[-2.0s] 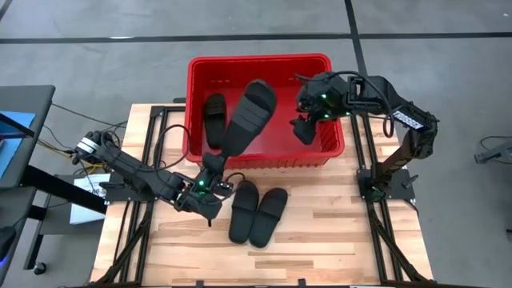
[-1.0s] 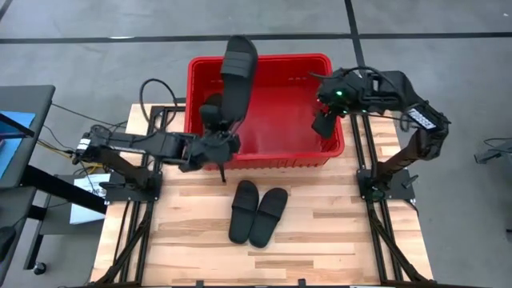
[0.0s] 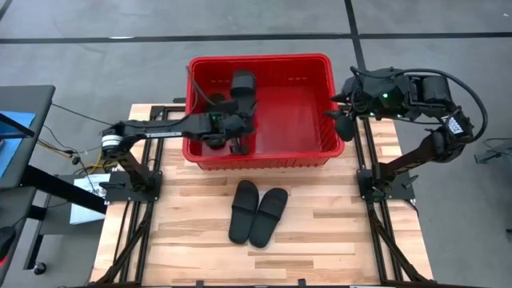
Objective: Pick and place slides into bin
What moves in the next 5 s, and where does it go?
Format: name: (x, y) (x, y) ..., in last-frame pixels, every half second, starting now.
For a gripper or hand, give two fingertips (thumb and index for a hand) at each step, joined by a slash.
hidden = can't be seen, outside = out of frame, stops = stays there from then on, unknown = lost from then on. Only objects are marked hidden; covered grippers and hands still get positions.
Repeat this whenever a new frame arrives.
black slide with ribbed strap: (243, 100) (242, 106) (240, 111) (238, 117) stops
robot's left gripper: (242, 122)/(242, 122) (242, 123)/(242, 123) (237, 125)/(237, 125) (238, 127)/(238, 127) (236, 129)/(236, 129) (237, 131)/(237, 133) (236, 131)/(237, 136) (232, 127)/(233, 135) (242, 112)/(244, 121) (240, 119)/(237, 130) (212, 139)/(210, 149)
robot's right gripper: (324, 112)/(330, 100) (324, 112)/(330, 99) (322, 110)/(329, 98) (320, 107)/(326, 95) (320, 107)/(326, 95) (320, 107)/(326, 95) (320, 107)/(326, 95) (323, 106)/(329, 94) (326, 114)/(331, 101) (325, 129)/(325, 114) (311, 154)/(311, 138)

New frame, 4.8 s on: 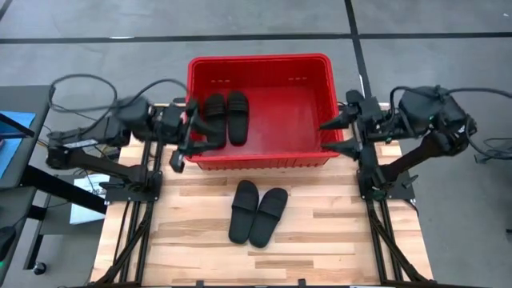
black slide with plain strap: (268, 218) (268, 218) (268, 218) (268, 218) (268, 218) (268, 218) (268, 218) (268, 218) (269, 221) (270, 218) (270, 201)
robot's left gripper: (222, 133)/(219, 143) (204, 147)/(202, 155) (204, 158)/(202, 167) (204, 164)/(201, 173) (204, 168)/(201, 177) stops
robot's right gripper: (320, 145)/(318, 129) (304, 168)/(307, 154) (278, 209)/(280, 193) (275, 218)/(276, 204) (274, 226)/(276, 212) (274, 220)/(278, 208) (275, 216)/(278, 205) (275, 213)/(277, 207) (277, 213)/(277, 213) (279, 211)/(279, 211) (274, 204)/(274, 204)

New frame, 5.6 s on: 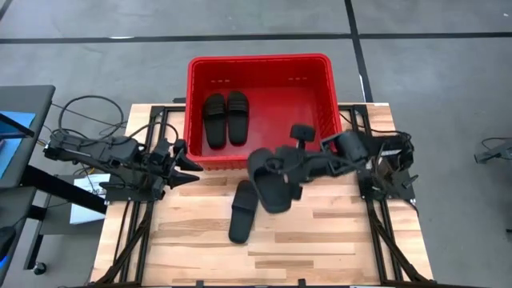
black slide with plain strap: (270, 181) (272, 121) (273, 99) (271, 100) (267, 109) (265, 114) stops
human hand: outside outside outside (310, 282)/(308, 270) (305, 280)/(301, 267) (303, 278)/(298, 264) (302, 278)/(296, 262) (302, 277)/(295, 259) (300, 279)/(295, 260) (299, 280)/(296, 261) outside
robot's left gripper: (203, 170)/(199, 178) (193, 152)/(190, 162) (185, 135)/(184, 145) (179, 123)/(181, 133) (179, 123)/(181, 133) (179, 123)/(181, 133) stops
robot's right gripper: (276, 160)/(276, 160) (279, 104)/(279, 104) (280, 79)/(280, 79) (276, 86)/(276, 86) (272, 97)/(272, 97) (270, 107)/(270, 107) (270, 108)/(270, 108) (270, 111)/(271, 105) (269, 114)/(271, 104) (269, 107)/(271, 96) (269, 97)/(271, 84)

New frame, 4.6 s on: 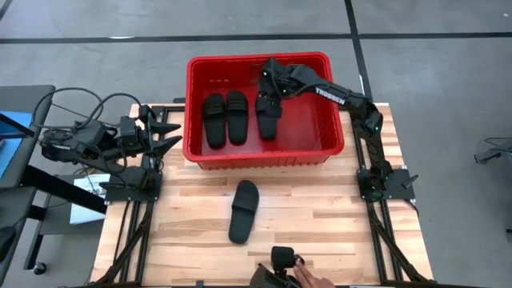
robot's left gripper: (182, 126)/(183, 136) (182, 127)/(183, 137) (183, 128)/(184, 138) (184, 131)/(185, 140) (186, 137)/(187, 146) stops
robot's right gripper: (269, 104)/(271, 92) (270, 100)/(272, 87) (268, 144)/(269, 128) (261, 172)/(262, 157) (251, 185)/(254, 171) (253, 204)/(255, 191) (251, 207)/(253, 194) (250, 212)/(251, 198) (250, 211)/(252, 197) (247, 212)/(251, 200) (252, 208)/(252, 208)

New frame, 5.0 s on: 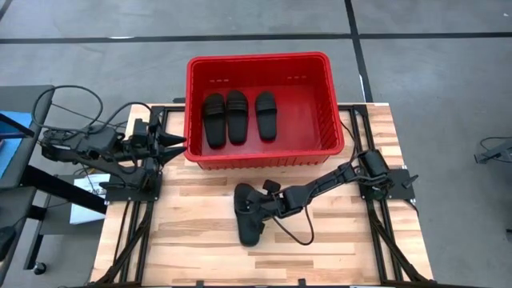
black slide with plain strap: (247, 214) (250, 223) (254, 227) (259, 196) (263, 156) (268, 117) (276, 101) (284, 96) (288, 98) (289, 103) (289, 106)
robot's left gripper: (188, 139)/(188, 147) (188, 141)/(188, 149) (188, 141)/(188, 149) (188, 143)/(188, 151) (189, 150)/(188, 158) (189, 144)/(189, 153) (173, 113)/(178, 122) (161, 106)/(166, 115) stops
robot's right gripper: (252, 208)/(252, 208) (252, 212)/(252, 212) (252, 212)/(252, 212) (250, 205)/(250, 205) (255, 159)/(255, 159) (269, 98)/(269, 98) (283, 81)/(283, 81) (288, 84)/(288, 84) (291, 85)/(291, 85) (291, 91)/(291, 91) (292, 96)/(292, 96)

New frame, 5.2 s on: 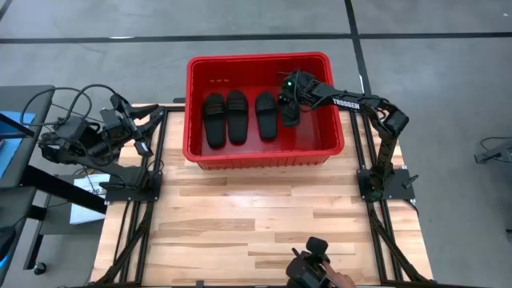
robot's left gripper: (160, 105)/(165, 114) (160, 105)/(165, 114) (160, 105)/(165, 114) (160, 105)/(165, 114) (160, 105)/(165, 114) (160, 105)/(165, 114) (160, 105)/(165, 114) (160, 105)/(165, 114) (160, 105)/(165, 114) (151, 118)/(152, 126) (168, 145)/(167, 153)
robot's right gripper: (291, 96)/(291, 96) (289, 95)/(289, 95) (290, 99)/(291, 97) (290, 99)/(291, 96) (288, 99)/(289, 97) (288, 100)/(289, 97) (287, 101)/(290, 95) (287, 101)/(290, 95) (284, 92)/(287, 86) (291, 76)/(296, 69) (309, 104)/(311, 96)

